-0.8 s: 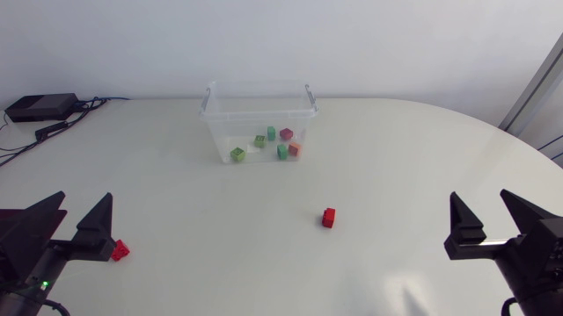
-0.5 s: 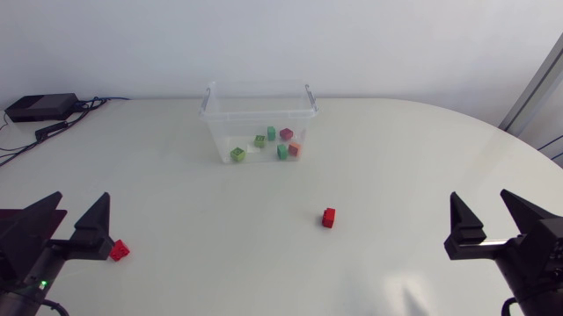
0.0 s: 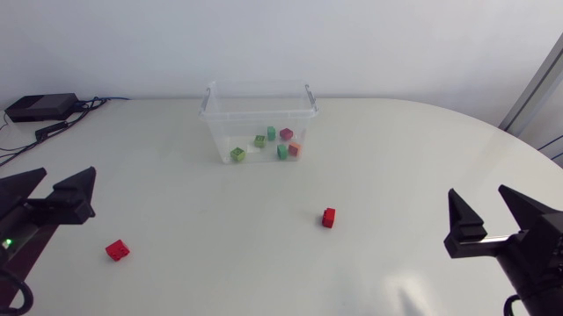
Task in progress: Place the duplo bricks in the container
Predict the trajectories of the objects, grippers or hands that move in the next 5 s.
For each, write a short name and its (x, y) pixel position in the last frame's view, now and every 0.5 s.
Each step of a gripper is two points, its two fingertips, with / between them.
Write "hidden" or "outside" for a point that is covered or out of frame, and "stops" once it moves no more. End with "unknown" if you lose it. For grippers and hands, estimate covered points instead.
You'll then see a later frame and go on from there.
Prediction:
red duplo brick: (117, 250) (117, 250) (117, 250) (117, 250) (120, 251) (126, 246) (147, 209) (175, 153) (209, 94) (226, 111) (237, 129)
red duplo brick: (328, 218) (328, 218) (328, 218) (328, 218) (328, 218) (328, 218) (328, 218) (328, 211) (323, 172) (307, 110) (287, 91)
robot's left gripper: (51, 174)/(103, 175) (75, 184)/(117, 182) (97, 205)/(126, 221) (107, 232)/(124, 258) (121, 246)/(126, 260) (128, 248)/(130, 256) (148, 210)/(150, 218) (175, 152)/(179, 159) (207, 93)/(212, 97) (218, 87)/(238, 94) (190, 48)/(221, 55)
robot's right gripper: (443, 194)/(495, 190) (426, 176)/(473, 172) (395, 184)/(432, 182) (372, 209)/(404, 197) (345, 221)/(367, 198) (330, 227)/(345, 203) (322, 233)/(332, 211) (329, 231)/(332, 222) (321, 187)/(327, 178) (304, 114)/(312, 108) (282, 90)/(291, 84)

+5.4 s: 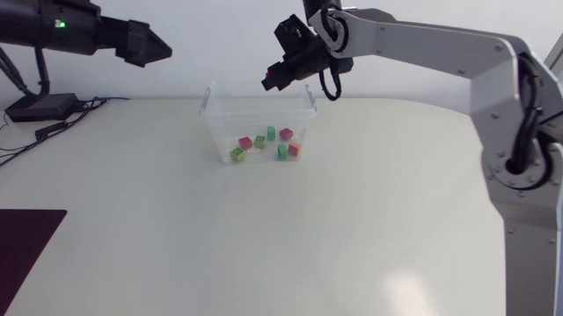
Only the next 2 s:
red duplo brick: (271, 76) (269, 143) stops
robot's left gripper: (138, 50)/(175, 61) (88, 89)/(133, 102) (53, 118)/(105, 130) (45, 134)/(100, 145) (53, 151)/(108, 162)
robot's right gripper: (268, 86)/(277, 81) (270, 97)/(296, 82) (325, 101)/(359, 83) (393, 125)/(438, 107) (441, 160)/(495, 147)

